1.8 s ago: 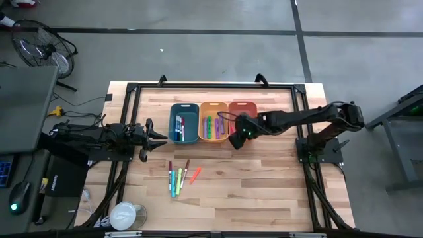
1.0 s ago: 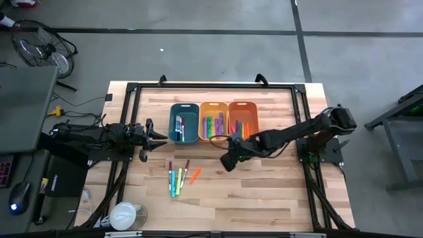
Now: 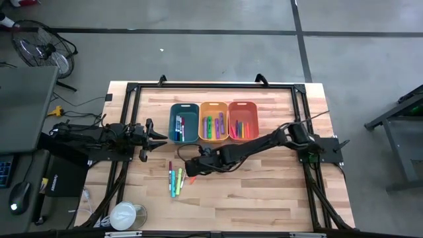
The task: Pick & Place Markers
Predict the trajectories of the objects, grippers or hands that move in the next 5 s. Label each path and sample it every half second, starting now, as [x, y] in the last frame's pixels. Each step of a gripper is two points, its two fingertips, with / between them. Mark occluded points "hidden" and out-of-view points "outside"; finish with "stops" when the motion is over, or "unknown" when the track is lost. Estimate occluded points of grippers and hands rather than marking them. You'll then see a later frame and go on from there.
robot's right gripper: [195, 170]/[201, 169] [195, 171]/[202, 171] [189, 173]/[195, 173] [192, 174]/[199, 176] [193, 175]/[199, 177] [189, 176]/[195, 178] [190, 177]/[196, 179] [190, 172]/[196, 174] [191, 175]/[197, 174] [207, 173]/[214, 171] [220, 168]/[225, 166]

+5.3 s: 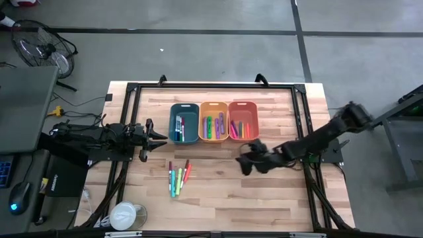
robot's right gripper: [235, 160]/[239, 157] [254, 147]/[257, 143] [258, 146]/[259, 140] [260, 140]/[261, 133] [260, 151]/[259, 143] [265, 153]/[263, 145] [266, 146]/[265, 138] stops

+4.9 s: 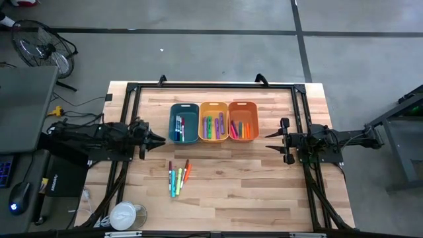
robot's left gripper: [165, 140]/[165, 143] [167, 143]/[168, 145] [171, 153]/[173, 154] [166, 167]/[169, 168] [163, 173]/[167, 175] [169, 174]/[173, 176] [169, 180]/[173, 181] [166, 180]/[170, 180] [167, 179]/[171, 179] [169, 180]/[172, 181] [170, 181]/[170, 182]

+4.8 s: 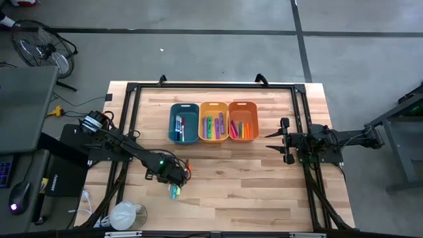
white marker with purple cap: [171, 177] [171, 177] [169, 174] [155, 162] [140, 153] [141, 152] [145, 152] [142, 152] [140, 152] stops
robot's left gripper: [169, 181]/[171, 182] [170, 181]/[170, 181] [166, 178]/[167, 178] [167, 165]/[167, 165] [164, 162]/[164, 162] [162, 166]/[165, 166] [153, 161]/[161, 163] [146, 155]/[154, 157] [141, 154]/[149, 155] [142, 152]/[150, 153] [151, 156]/[159, 155]

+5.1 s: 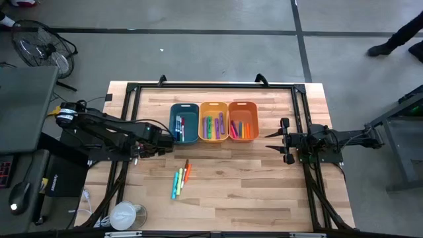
robot's left gripper: [151, 156]/[159, 155] [147, 153]/[156, 152] [164, 159]/[172, 157] [158, 155]/[167, 155] [156, 143]/[165, 141] [168, 135]/[176, 133] [159, 155]/[166, 151] [156, 151]/[165, 149] [143, 153]/[152, 152] [143, 151]/[151, 150] [146, 150]/[153, 146]

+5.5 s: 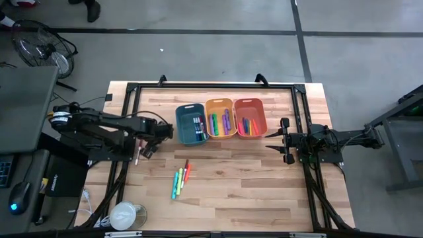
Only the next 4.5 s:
robot's left gripper: [159, 147]/[164, 140] [156, 144]/[163, 140] [146, 141]/[153, 137] [145, 137]/[151, 132] [144, 137]/[147, 131] [153, 135]/[155, 130] [153, 129]/[153, 128] [142, 129]/[142, 129] [139, 142]/[139, 142] [141, 145]/[141, 145]

